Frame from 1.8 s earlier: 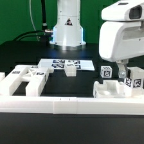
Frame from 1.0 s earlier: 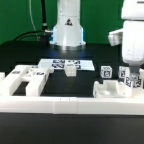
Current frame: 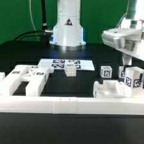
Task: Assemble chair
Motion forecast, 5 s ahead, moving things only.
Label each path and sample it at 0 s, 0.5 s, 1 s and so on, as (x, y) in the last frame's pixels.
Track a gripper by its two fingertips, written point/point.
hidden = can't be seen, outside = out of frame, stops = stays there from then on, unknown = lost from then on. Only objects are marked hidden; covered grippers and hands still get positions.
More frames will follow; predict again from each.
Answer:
white chair seat: (119, 92) (118, 93) (117, 92) (116, 92) (117, 92) (117, 91) (110, 90) (108, 91) stops
white tagged chair leg: (134, 83) (134, 83) (133, 83) (133, 83) (133, 83) (133, 82) (126, 83) (124, 83) stops
gripper: (143, 81)/(128, 73) (137, 79)/(131, 75) (133, 78)/(131, 75) (131, 78)/(134, 75) (127, 77)/(137, 76) (127, 77)/(139, 76) (123, 76)/(136, 78) (115, 74)/(130, 78) (111, 71)/(138, 77) (101, 55)/(129, 58) (97, 58)/(124, 60)

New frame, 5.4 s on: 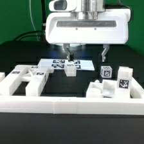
white tagged chair leg: (70, 70) (70, 70) (70, 70) (70, 70) (70, 70) (70, 70) (70, 70) (72, 70) (73, 67) (77, 58) (82, 59)
gripper: (73, 61)/(98, 61) (71, 63)/(96, 63) (64, 66)/(87, 66) (65, 66)/(86, 66) (64, 67)/(85, 67) (62, 69)/(83, 69) (62, 67)/(81, 67) (65, 70)/(81, 70) (69, 69)/(77, 69) (73, 56)/(83, 56) (77, 58)/(87, 59)

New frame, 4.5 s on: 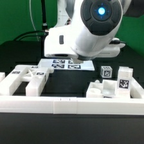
white tagged chair leg: (77, 58) (82, 59) (85, 59) (87, 59) (90, 59) (91, 60) (91, 61) (95, 65) (100, 71) (101, 73) (99, 74)
gripper: (73, 56)/(83, 56) (77, 58)/(87, 59) (79, 60)/(89, 60) (84, 51)/(95, 51) (86, 49)/(97, 49) (85, 49)/(97, 49) (84, 49)/(97, 49) (89, 52)/(102, 52) (93, 61)/(106, 60) stops

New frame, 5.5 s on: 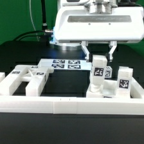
white chair seat: (108, 91) (109, 91) (109, 91) (110, 91) (110, 91) (110, 91) (110, 91) (110, 91) (110, 91) (110, 91) (112, 91)
white tagged chair leg: (124, 83) (125, 83) (126, 82) (126, 82) (126, 82) (126, 82) (126, 82) (126, 82) (126, 82) (127, 82) (129, 82)
white tagged chair leg: (98, 74) (98, 77) (96, 78) (94, 78) (94, 78) (94, 78) (94, 78) (94, 78) (94, 78) (96, 78) (98, 78)
gripper: (92, 61)/(105, 61) (92, 65)/(104, 65) (93, 66)/(105, 66) (85, 64)/(113, 65) (76, 57)/(105, 58) (76, 60)/(105, 60) (80, 63)/(108, 62) (75, 65)/(103, 63) (79, 68)/(108, 66) (91, 68)/(104, 67) (91, 68)/(104, 67)

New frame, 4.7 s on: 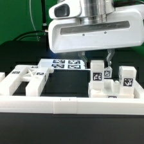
white chair seat: (111, 91) (113, 91) (115, 92) (116, 92) stops
white tagged chair leg: (127, 81) (130, 82) (132, 83) (133, 83) (134, 83) stops
white tagged chair leg: (97, 78) (98, 78) (100, 79) (101, 79) stops
gripper: (91, 68)/(103, 67) (94, 68)/(106, 68) (97, 68)/(107, 70) (103, 69)/(107, 72) (107, 69)/(106, 72) (107, 67)/(109, 73) (101, 69)/(115, 73) (94, 71)/(118, 72) (90, 72)/(118, 71) (89, 74)/(117, 70) (92, 75)/(117, 70)

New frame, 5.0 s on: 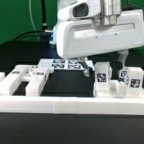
white tagged chair leg: (102, 79) (102, 79) (102, 79) (102, 80) (103, 80) (105, 81) (106, 81) (104, 82) (104, 81) (106, 82) (108, 83)
gripper: (92, 75)/(117, 70) (94, 75)/(114, 69) (100, 72)/(112, 67) (102, 72)/(108, 69) (100, 73)/(106, 71) (100, 73)/(111, 72) (100, 74)/(113, 74) (97, 75)/(109, 76) (97, 74)/(105, 76) (104, 73)/(105, 76) (109, 74)/(105, 76)

